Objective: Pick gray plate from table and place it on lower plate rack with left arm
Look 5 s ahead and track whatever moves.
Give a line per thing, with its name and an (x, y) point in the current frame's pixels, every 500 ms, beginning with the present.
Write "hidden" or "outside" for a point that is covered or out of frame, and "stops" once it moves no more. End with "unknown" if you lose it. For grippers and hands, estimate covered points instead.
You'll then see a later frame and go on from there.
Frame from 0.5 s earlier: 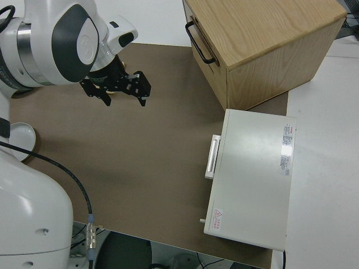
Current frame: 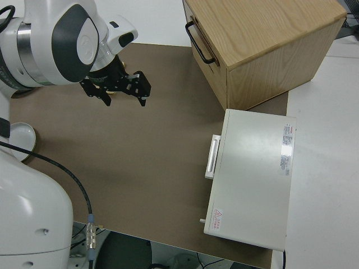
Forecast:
gray plate: (16, 142) (16, 142) (16, 142) (16, 142) (16, 142) (16, 142) (15, 136) (14, 130) (5, 125) hidden hidden

